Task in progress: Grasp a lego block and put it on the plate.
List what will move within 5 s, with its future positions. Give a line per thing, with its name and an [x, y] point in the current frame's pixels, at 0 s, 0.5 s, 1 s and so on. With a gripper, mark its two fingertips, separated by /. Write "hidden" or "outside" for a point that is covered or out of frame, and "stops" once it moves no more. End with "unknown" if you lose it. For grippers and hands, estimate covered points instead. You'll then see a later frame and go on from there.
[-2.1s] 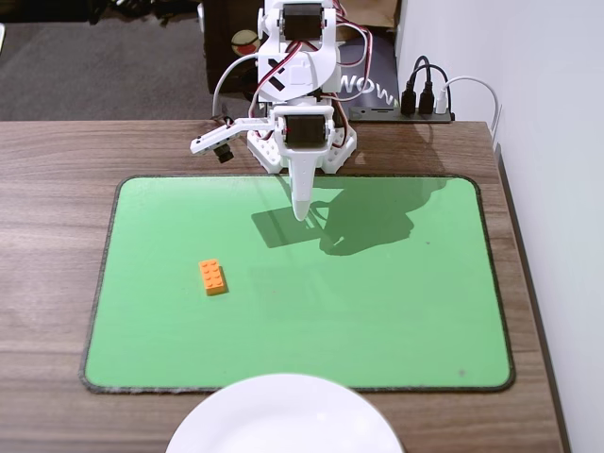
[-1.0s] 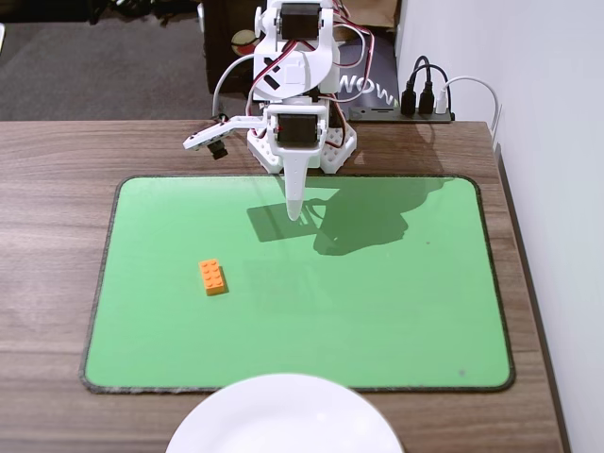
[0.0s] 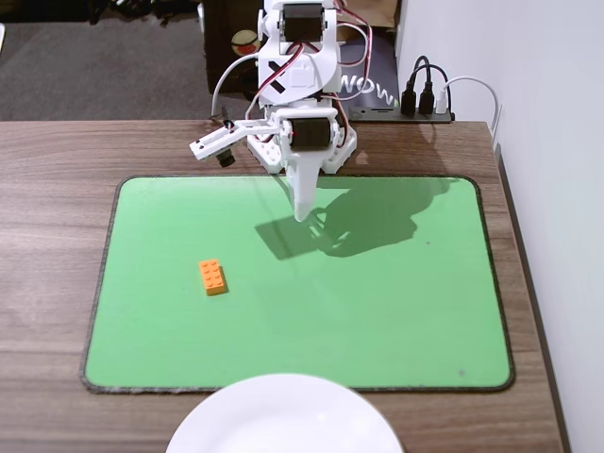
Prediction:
gripper: [301, 220]/[301, 220] [292, 219]/[292, 219] [274, 213]/[274, 213] [215, 200]/[216, 200] [175, 204]/[175, 204] [159, 228]/[159, 228] [208, 243]/[208, 243] [195, 239]/[252, 237] [196, 260]/[267, 256] [188, 266]/[257, 261] [186, 275]/[254, 270]

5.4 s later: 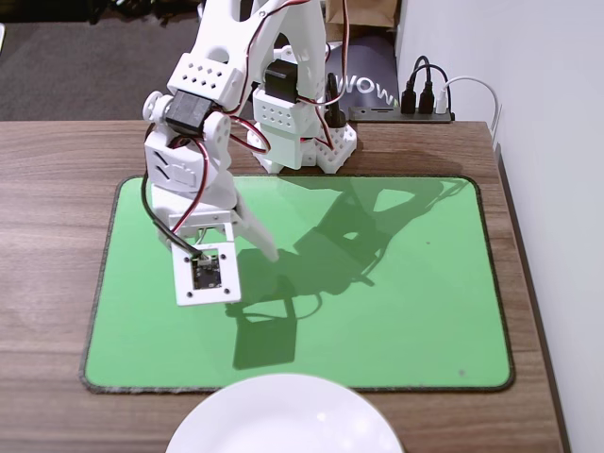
orange lego block: hidden hidden hidden hidden hidden [241, 303] [246, 323] [277, 378] [299, 426] [299, 441] [302, 445]
green mat with black border: [298, 283] [297, 285] [282, 288] [277, 290] stops
gripper: [194, 280]/[256, 275] [200, 286]/[238, 283] [206, 288]/[219, 287] [207, 287]/[219, 286] [216, 287]/[228, 286] [228, 302]/[241, 303] [236, 326]/[250, 328] [271, 379]/[286, 380] [298, 436]/[311, 439] [301, 446]/[312, 451] [294, 449]/outside

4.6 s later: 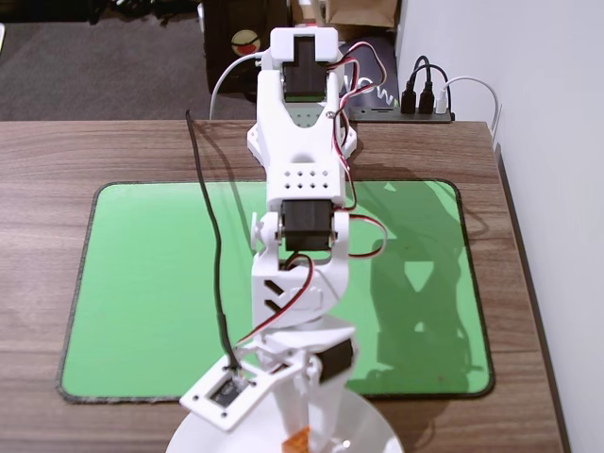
gripper: [302, 448]/outside [294, 449]/outside [286, 433]/[305, 446] [269, 382]/[271, 383] [285, 328]/[285, 328] [307, 260]/[307, 260] [307, 240]/[307, 240] [299, 224]/[299, 224] [294, 218]/[294, 218] stops

